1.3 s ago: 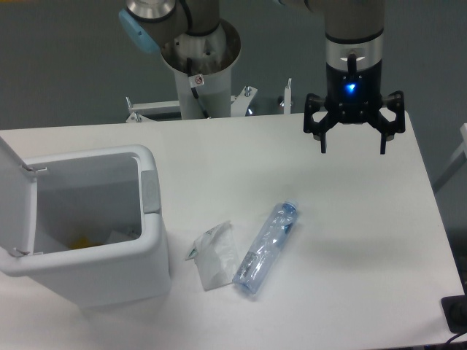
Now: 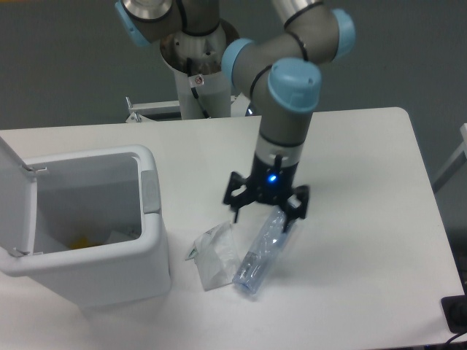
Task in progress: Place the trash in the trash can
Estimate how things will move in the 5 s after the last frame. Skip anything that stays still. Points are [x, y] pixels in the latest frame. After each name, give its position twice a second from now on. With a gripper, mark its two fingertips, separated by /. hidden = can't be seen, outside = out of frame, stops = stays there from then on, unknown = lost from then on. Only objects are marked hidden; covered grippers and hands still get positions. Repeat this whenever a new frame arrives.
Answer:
white crumpled plastic wrapper: [215, 256] [215, 256] [215, 256] [216, 257] [216, 265] [247, 255] [266, 240] [172, 206] [146, 215] [120, 224] [119, 230]
gripper: [286, 226]/[242, 218] [228, 263]/[189, 249] [227, 266]/[189, 252] [215, 264]/[198, 258] [207, 261]/[207, 261] [209, 256]/[209, 256] [272, 221]/[272, 221] [144, 186]/[144, 186] [98, 188]/[76, 179] [189, 177]/[123, 159] [338, 231]/[281, 230]

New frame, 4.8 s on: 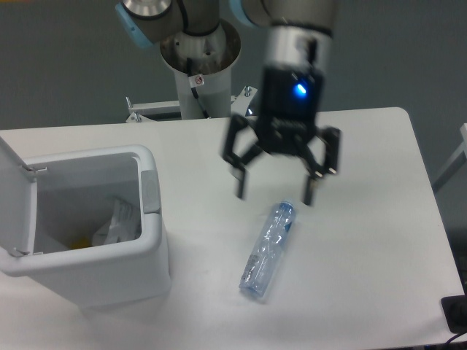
white crumpled plastic wrapper: [117, 226] [121, 234] [121, 234] [121, 234] [121, 234] [121, 234] [121, 234] [121, 234] [121, 234] [121, 234] [117, 236]
clear blue plastic bottle: [268, 252] [268, 252] [268, 252] [268, 252] [266, 251] [264, 249] [273, 260] [279, 276] [161, 231] [66, 217] [71, 244]
gripper: [299, 196]/[237, 190] [339, 272]/[286, 263] [289, 277]/[246, 263] [273, 281]/[235, 268] [272, 283]/[237, 271] [267, 281]/[243, 273] [281, 294]/[253, 286] [304, 318]/[264, 316] [196, 250]/[145, 239] [63, 247]/[14, 230] [106, 242]/[34, 224]

